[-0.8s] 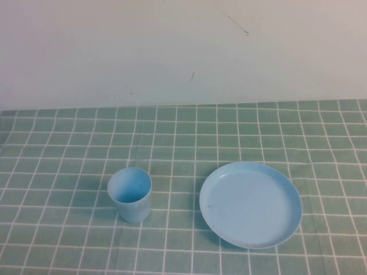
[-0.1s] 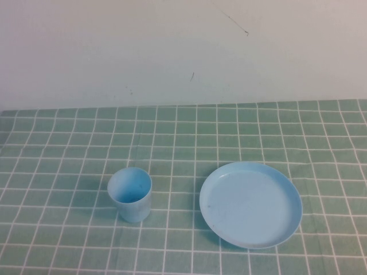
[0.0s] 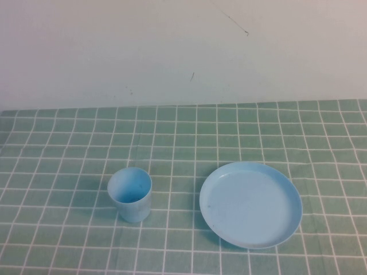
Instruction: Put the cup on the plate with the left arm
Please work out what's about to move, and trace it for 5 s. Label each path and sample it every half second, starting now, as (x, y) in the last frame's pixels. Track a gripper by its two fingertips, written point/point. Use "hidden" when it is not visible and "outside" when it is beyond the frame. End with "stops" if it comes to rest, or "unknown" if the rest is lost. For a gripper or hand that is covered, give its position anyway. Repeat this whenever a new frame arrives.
light blue cup: (131, 194) (131, 194) (131, 194) (131, 194) (131, 194) (131, 194) (131, 194) (134, 180) (183, 186) (232, 192) (241, 193)
black robot gripper: outside outside outside outside outside (72, 147)/(83, 119) (95, 189)/(120, 187) (115, 180)/(120, 179) (165, 180)/(170, 180) (215, 180)/(219, 181) (222, 113)/(241, 110)

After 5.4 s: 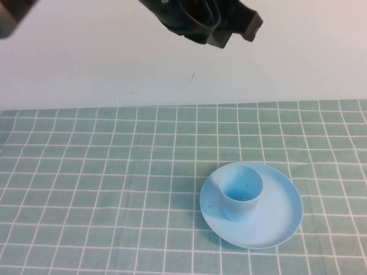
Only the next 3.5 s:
black robot gripper: (220, 46)/(253, 40) (228, 40)/(256, 20) outside outside outside outside outside outside

